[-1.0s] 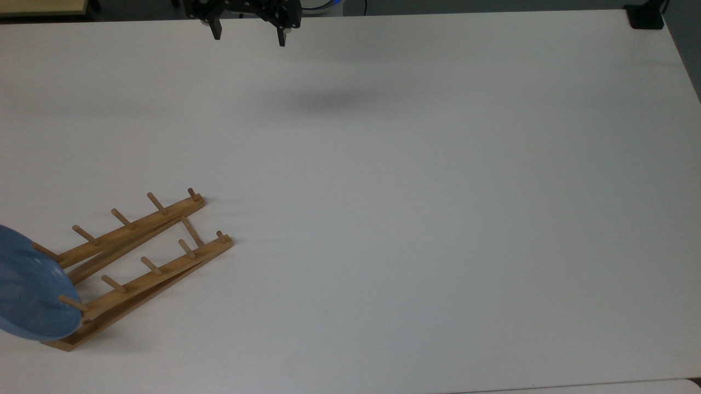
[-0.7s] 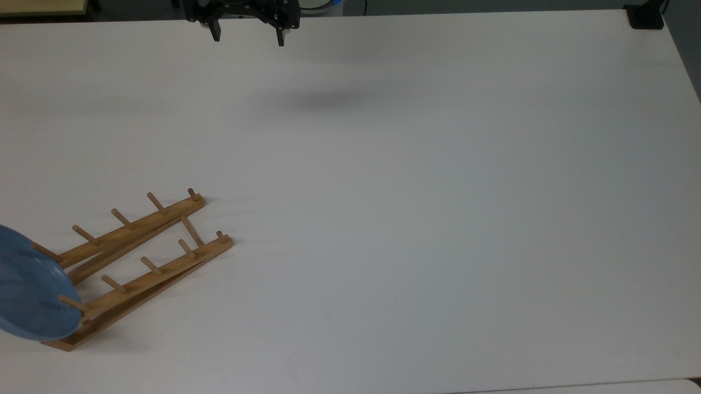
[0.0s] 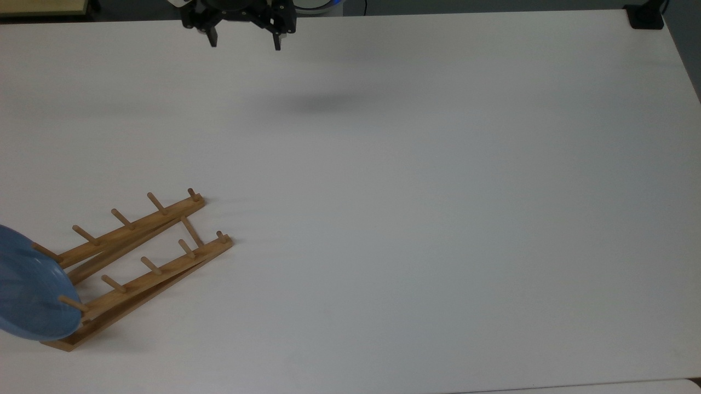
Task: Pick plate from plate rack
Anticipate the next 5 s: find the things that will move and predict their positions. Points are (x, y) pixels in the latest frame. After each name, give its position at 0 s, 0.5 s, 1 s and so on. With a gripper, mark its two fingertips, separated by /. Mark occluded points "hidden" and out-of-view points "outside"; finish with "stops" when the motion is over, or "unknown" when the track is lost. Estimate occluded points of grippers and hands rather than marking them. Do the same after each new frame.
blue plate: (22, 281) (22, 281) (22, 281) (22, 281) (22, 281) (22, 281) (22, 281) (20, 288) (0, 280) (5, 214) (178, 148)
gripper: (218, 45)/(276, 47) (142, 76)/(206, 81) (65, 130)/(134, 144) outside/(32, 188) outside outside outside outside outside outside (136, 118)/(138, 119)

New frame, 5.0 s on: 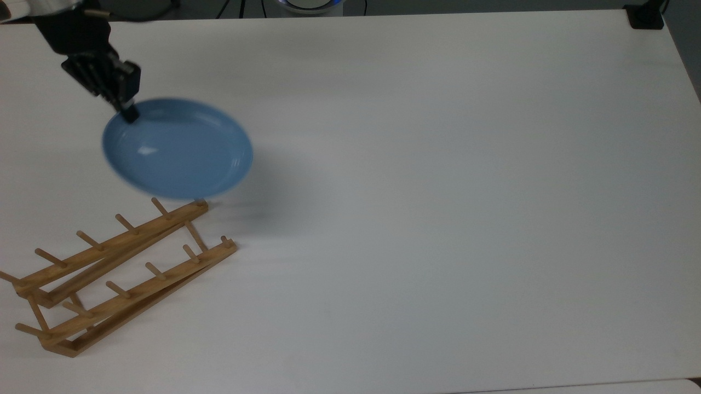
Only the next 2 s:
blue plate: (177, 149) (239, 107) (305, 134) (313, 136) (312, 136)
gripper: (136, 119)/(138, 119) (196, 109)/(198, 109) (272, 149)/(274, 149) (269, 147)/(275, 145) (231, 126)/(275, 122)

